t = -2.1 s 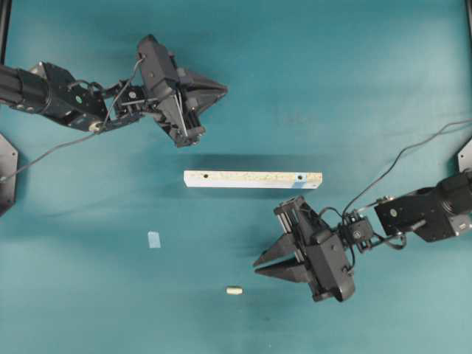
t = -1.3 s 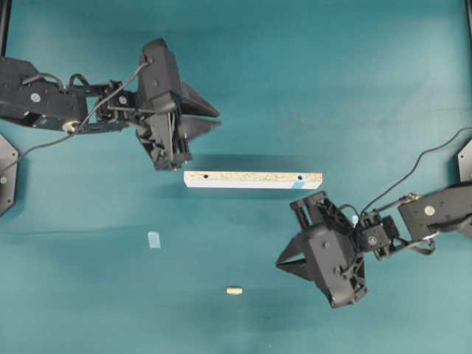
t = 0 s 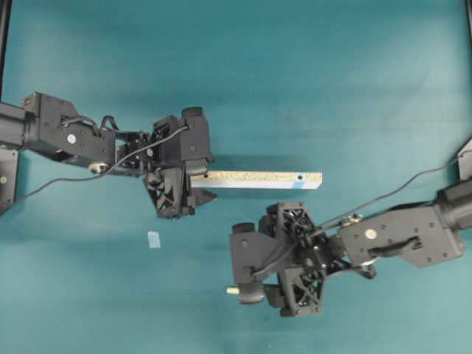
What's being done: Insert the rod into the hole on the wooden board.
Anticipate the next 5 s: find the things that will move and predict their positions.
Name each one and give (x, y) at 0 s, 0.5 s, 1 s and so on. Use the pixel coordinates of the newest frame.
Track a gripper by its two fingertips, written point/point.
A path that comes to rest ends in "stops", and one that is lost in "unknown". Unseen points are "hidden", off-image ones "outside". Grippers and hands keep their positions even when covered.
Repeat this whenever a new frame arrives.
robot's left gripper: (214, 155)/(217, 201) (218, 155)/(221, 201) (218, 155)/(221, 202) (218, 160)/(220, 207) stops
robot's right gripper: (255, 294)/(254, 243) (234, 309)/(235, 258) (222, 314)/(224, 264) (220, 311)/(222, 268) (214, 305)/(220, 264) (215, 300)/(219, 269) (217, 295)/(219, 277) (218, 296)/(220, 280) (218, 295)/(220, 283) (217, 293)/(218, 287) (214, 292)/(215, 287)

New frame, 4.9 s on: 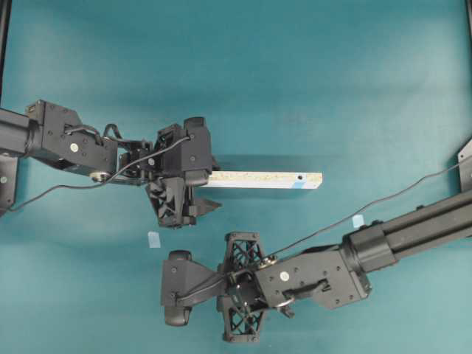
short wooden rod: hidden hidden hidden hidden (266, 232) (277, 214) (288, 196) (294, 190) (299, 186) stops
robot's left gripper: (218, 163)/(220, 210) (218, 165)/(220, 212) (218, 166)/(219, 213) (211, 169)/(212, 212) (216, 159)/(217, 202) (219, 163)/(219, 195) (215, 164)/(215, 195) (215, 165)/(215, 194) (215, 166)/(215, 190) (215, 167)/(215, 184) (215, 168)/(215, 184)
robot's right gripper: (216, 292)/(217, 287) (199, 287)/(200, 281) (217, 255)/(218, 249) (244, 238)/(244, 231) (258, 237)/(258, 230) (271, 218)/(270, 212) (283, 200)/(283, 194) (290, 193)/(290, 187) (294, 188)/(294, 182) (296, 189)/(296, 183) (298, 186)/(298, 180)

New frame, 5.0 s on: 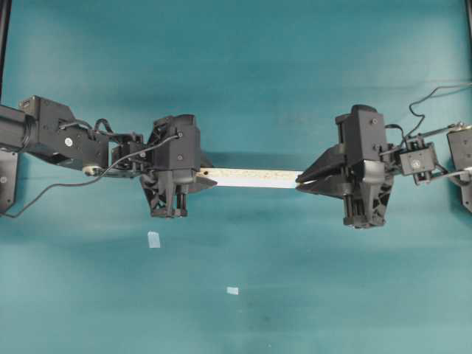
short wooden rod: (300, 184) (301, 177) (300, 166) (296, 169) (294, 173) (293, 174) (292, 174) (295, 174) (302, 174) stops
robot's right gripper: (298, 186)/(298, 180) (300, 179)/(300, 174) (302, 166)/(302, 161) (297, 173)/(296, 168) (295, 175)/(295, 169) (292, 175)/(292, 170) (294, 175)/(294, 170) (297, 175)/(297, 170) (307, 177)/(307, 172) (310, 184)/(309, 179) (306, 184)/(306, 179)

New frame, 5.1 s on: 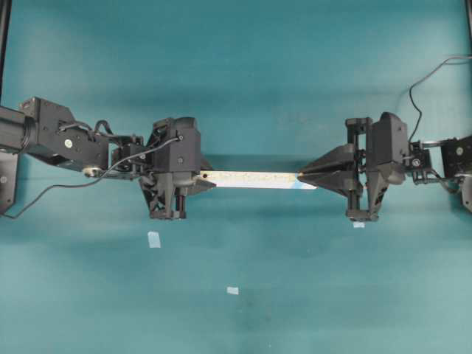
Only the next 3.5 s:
robot's left gripper: (213, 171)/(212, 186) (213, 171)/(212, 186) (213, 171)/(212, 186) (213, 171)/(212, 186) (212, 171)/(212, 186) (213, 171)/(212, 186) (213, 163)/(212, 194) (213, 158)/(212, 198)
robot's right gripper: (305, 184)/(305, 179) (305, 187)/(305, 182) (307, 186)/(308, 181) (306, 186)/(306, 181) (304, 190)/(304, 175) (306, 184)/(306, 167) (307, 191)/(307, 161) (307, 190)/(307, 160)

